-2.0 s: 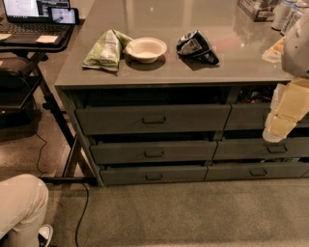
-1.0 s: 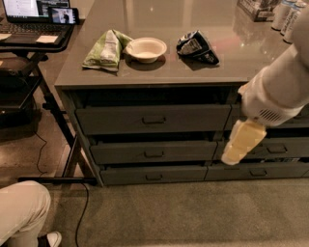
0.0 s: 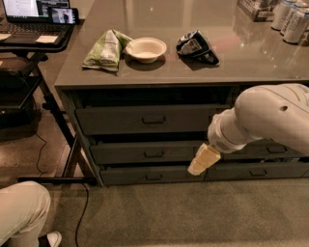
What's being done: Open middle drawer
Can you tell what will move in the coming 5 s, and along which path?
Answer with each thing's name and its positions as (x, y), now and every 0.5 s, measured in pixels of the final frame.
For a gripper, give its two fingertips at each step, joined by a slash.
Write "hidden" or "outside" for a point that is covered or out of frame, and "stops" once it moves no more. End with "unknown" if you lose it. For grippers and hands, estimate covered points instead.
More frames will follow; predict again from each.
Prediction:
robot gripper: (192, 172)/(214, 117) (190, 172)/(212, 119) (184, 172)/(206, 127) (177, 173)/(196, 133) (172, 172)/(187, 137) (169, 172)/(183, 137) (166, 172)/(179, 137) (165, 173)/(176, 137) (166, 174)/(175, 137) (166, 171)/(174, 136) (167, 166)/(173, 136)

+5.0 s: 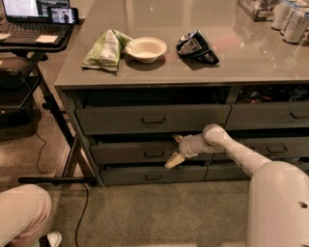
gray drawer with metal handle: (154, 150) (154, 150) (154, 151) (154, 153) (154, 155) (154, 157) (154, 158) (154, 158) (154, 160) (154, 164) (155, 170)
robot gripper: (167, 166)/(173, 136) (166, 158)/(171, 138) (168, 151)/(170, 140) (168, 155)/(170, 144) (170, 157)/(172, 146) (172, 166)/(175, 148) (176, 179)/(183, 143) (175, 181)/(182, 145) (173, 185)/(181, 152) (172, 187)/(179, 161) (175, 187)/(179, 174)

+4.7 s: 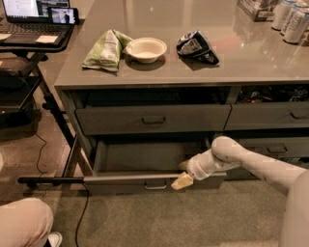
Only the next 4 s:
gray drawer with metal handle: (154, 166) (155, 172) (155, 177) stops
robot gripper: (173, 187)/(179, 166) (176, 187)/(179, 179) (178, 188)/(179, 184) (179, 189)/(179, 185) (180, 190)/(180, 186) (180, 188)/(180, 185) (180, 189)/(180, 186) (181, 192)/(181, 188) (182, 194)/(181, 191)

